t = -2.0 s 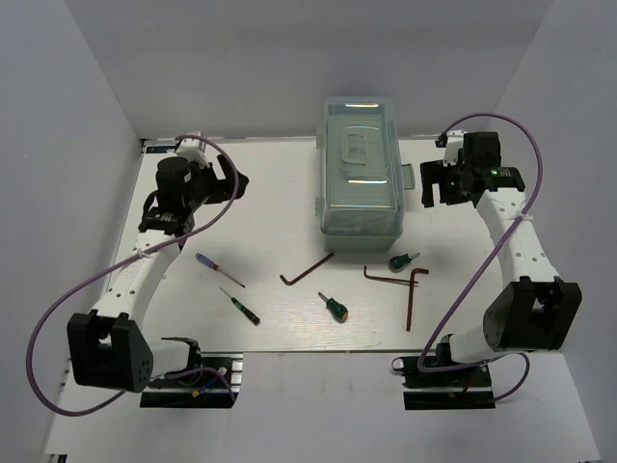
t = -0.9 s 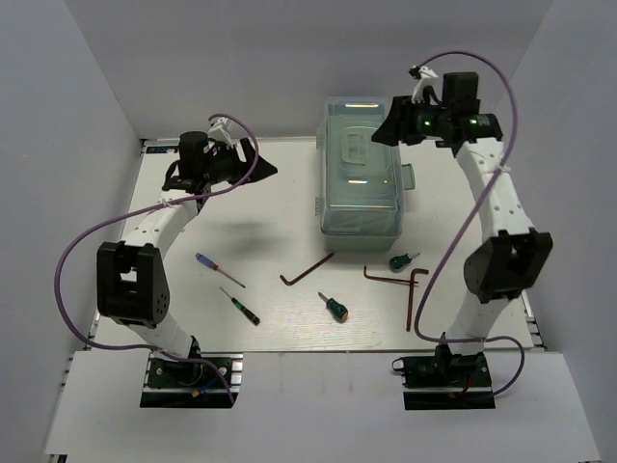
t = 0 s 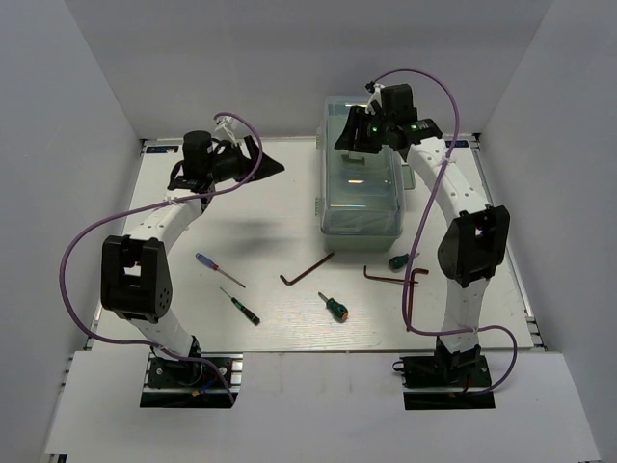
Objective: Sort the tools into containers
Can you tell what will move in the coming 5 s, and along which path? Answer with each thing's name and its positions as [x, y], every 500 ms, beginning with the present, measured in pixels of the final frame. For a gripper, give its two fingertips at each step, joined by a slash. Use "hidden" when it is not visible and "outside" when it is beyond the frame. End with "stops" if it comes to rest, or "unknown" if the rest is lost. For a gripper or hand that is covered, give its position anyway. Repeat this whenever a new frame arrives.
green toolbox with clear lid: [362, 174] [362, 174] [354, 176] [349, 176] [349, 176] [349, 176] [349, 176] [342, 177] stops
robot's left gripper: [270, 171]/[283, 167] [271, 156]/[284, 153] [296, 123]/[307, 120] [329, 130]/[338, 126] [315, 137]/[330, 131] [293, 121]/[313, 116] [295, 121]/[314, 118] [307, 127]/[325, 123] [310, 132]/[327, 127] [320, 142]/[335, 135] [320, 140]/[335, 132]
robot's right gripper: [336, 146]/[349, 148] [337, 150]/[349, 152] [334, 145]/[342, 148] [330, 145]/[337, 148] [336, 147]/[344, 150] [328, 151]/[338, 153] [327, 150]/[336, 153] [322, 148]/[330, 152] stops

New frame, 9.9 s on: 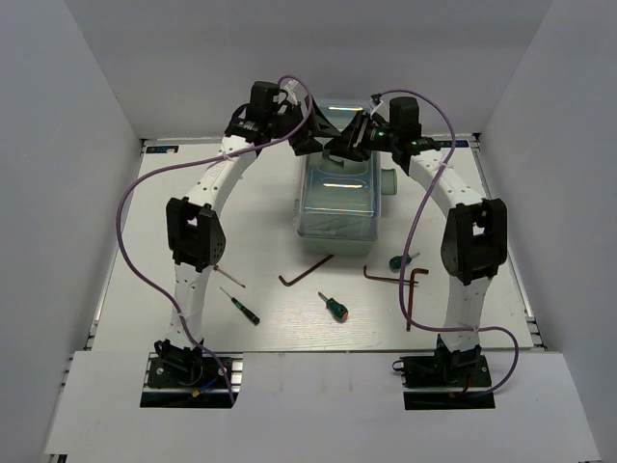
green toolbox with clear lid: [339, 177] [339, 177] [339, 177] [339, 177] [339, 177] [334, 172] [320, 168] [310, 170] [302, 177] stops
robot's left gripper: [325, 149]/[340, 135] [329, 152]/[344, 138] [331, 151]/[342, 144] [332, 151]/[335, 149] [334, 151]/[337, 149] [328, 149]/[330, 147] [250, 151]/[252, 149] [219, 158]/[236, 144] [214, 149]/[214, 149] [242, 211]/[261, 216] [279, 239]/[297, 249]
robot's right gripper: [324, 146]/[329, 151] [329, 148]/[336, 154] [390, 155]/[402, 154] [393, 190]/[406, 196] [387, 187]/[395, 192] [388, 189]/[389, 189] [400, 184]/[401, 185] [412, 177]/[426, 184] [411, 233]/[412, 232] [387, 288]/[389, 274] [383, 283]/[384, 272]

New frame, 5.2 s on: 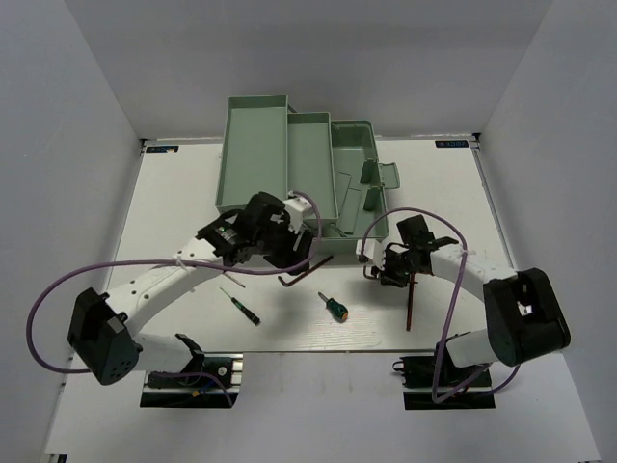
thin brown hex key: [389, 278] [392, 255] [377, 204] [352, 201] [352, 201] [352, 201] hidden [352, 201] stops
medium brown hex key: [306, 272] [306, 272] [306, 272] [306, 272] [312, 268] [333, 258] [345, 282] [345, 282] hidden hidden [380, 253]
robot's left gripper: [289, 254]/[308, 267] [290, 265]/[310, 281] [289, 267]/[307, 282] [293, 267]/[307, 278] [307, 278]/[307, 278] [338, 245]/[338, 245] [355, 231]/[355, 231] [338, 269]/[346, 281] [346, 284]/[351, 291] [350, 284]/[350, 284] [362, 263]/[362, 263]
robot's right gripper: [382, 282]/[383, 278] [386, 253]/[386, 253] [358, 187]/[370, 182] [363, 201]/[378, 196] [385, 220]/[407, 217] [411, 263]/[421, 263] [408, 271]/[424, 271] stops

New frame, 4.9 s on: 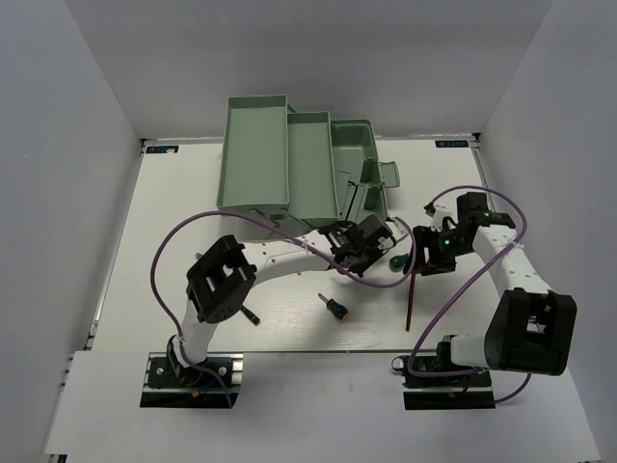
medium brown hex key: [381, 253] [378, 255] hidden [362, 216] [357, 215] stops
thick brown hex key: [413, 297] [413, 297] [413, 297] [413, 297] [413, 297] [420, 293] [409, 218] [368, 191] [353, 207] stops
slim green-black screwdriver: [241, 307] [241, 307] [241, 307] [241, 307] [241, 307] [241, 307] [241, 307] [241, 307] [241, 307] [256, 302] [312, 266]
robot's left gripper: [361, 264]/[361, 264] [370, 257]/[370, 257] [384, 190]/[384, 190] [358, 196]/[376, 203] [341, 182]/[365, 193] [249, 263]/[279, 258] [230, 285]/[258, 273] [230, 298]/[255, 283] [236, 311]/[254, 301] [256, 306]/[256, 306] [313, 269]/[314, 269]
robot's right gripper: [405, 272]/[421, 273] [408, 270]/[425, 272] [410, 270]/[427, 272] [409, 274]/[428, 275] [407, 296]/[424, 297] [418, 293]/[418, 293] [406, 217]/[406, 217] [350, 191]/[359, 190] [366, 192]/[379, 190] [377, 212]/[393, 210] [386, 226]/[386, 225]

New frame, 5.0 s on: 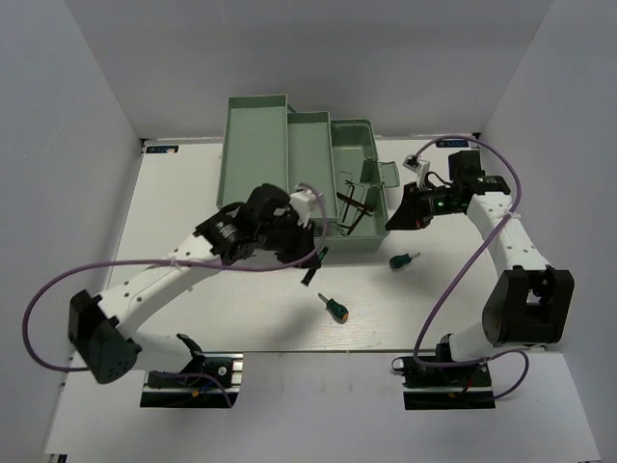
slim green-black screwdriver: [317, 262] [320, 186] [308, 179] stops
robot's left gripper: [318, 263]/[319, 263] [327, 176]/[328, 176] [289, 159]/[320, 160] [199, 238]/[207, 231] [201, 291]/[209, 263] [202, 272]/[209, 248] [167, 181]/[201, 168] [136, 167]/[177, 160] [120, 178]/[164, 170] [116, 181]/[161, 173] [117, 185]/[162, 176]
robot's right gripper: [386, 226]/[387, 226] [385, 260]/[392, 249] [370, 279]/[373, 259] [340, 269]/[340, 269] [341, 272]/[341, 270] [346, 285]/[345, 275] [296, 307]/[285, 291] [204, 268]/[199, 252] [211, 276]/[208, 266] [208, 270]/[206, 258] [200, 264]/[200, 264]

